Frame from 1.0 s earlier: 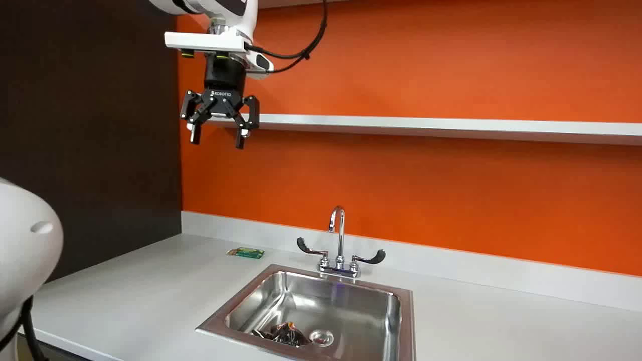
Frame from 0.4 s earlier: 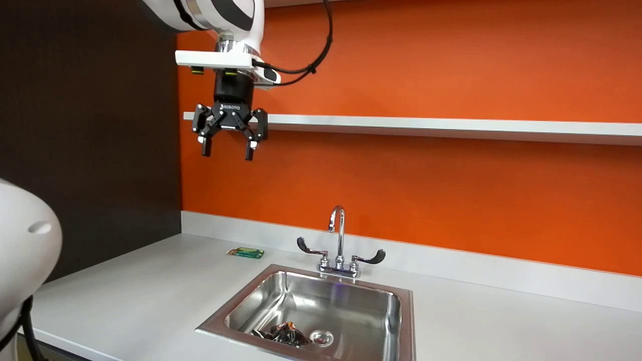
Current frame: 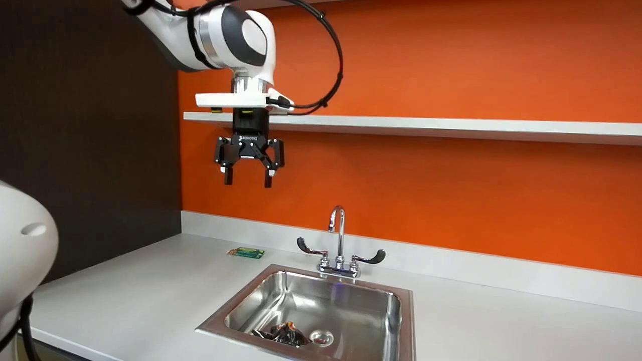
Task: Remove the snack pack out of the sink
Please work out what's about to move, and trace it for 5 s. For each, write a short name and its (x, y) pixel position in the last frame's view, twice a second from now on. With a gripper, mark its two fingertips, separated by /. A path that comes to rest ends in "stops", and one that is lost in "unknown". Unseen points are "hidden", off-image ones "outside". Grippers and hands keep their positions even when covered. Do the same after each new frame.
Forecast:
gripper: (268, 187)/(231, 185) (283, 228)/(248, 223) (294, 265)/(260, 259) (297, 290)/(264, 285) (297, 308)/(265, 302) (301, 317)/(268, 312) (302, 321)/(270, 318) (298, 327)/(267, 325) (296, 334)/(264, 332) (292, 339)/(266, 337) (283, 340)/(276, 339)

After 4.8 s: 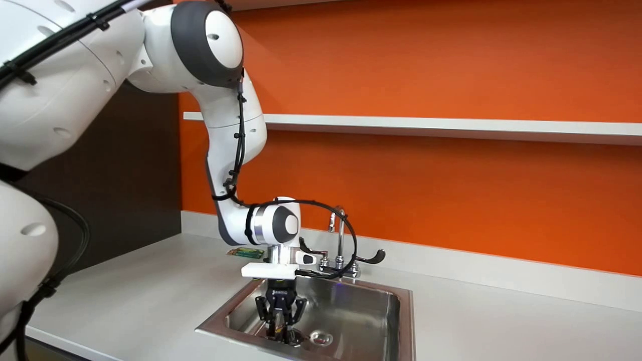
black and white snack pack: (281, 337) (281, 334) (282, 329) (281, 305) (267, 286) (235, 276) (212, 279) (202, 285) stops
gripper: (287, 340)/(272, 339) (280, 338)/(280, 338) (282, 326)/(282, 326) (285, 301)/(285, 301) (270, 279)/(269, 279) (238, 267)/(237, 267) (210, 270)/(210, 271) (209, 278)/(201, 279) (221, 260)/(194, 265) (217, 239)/(184, 243) (207, 225)/(174, 227)

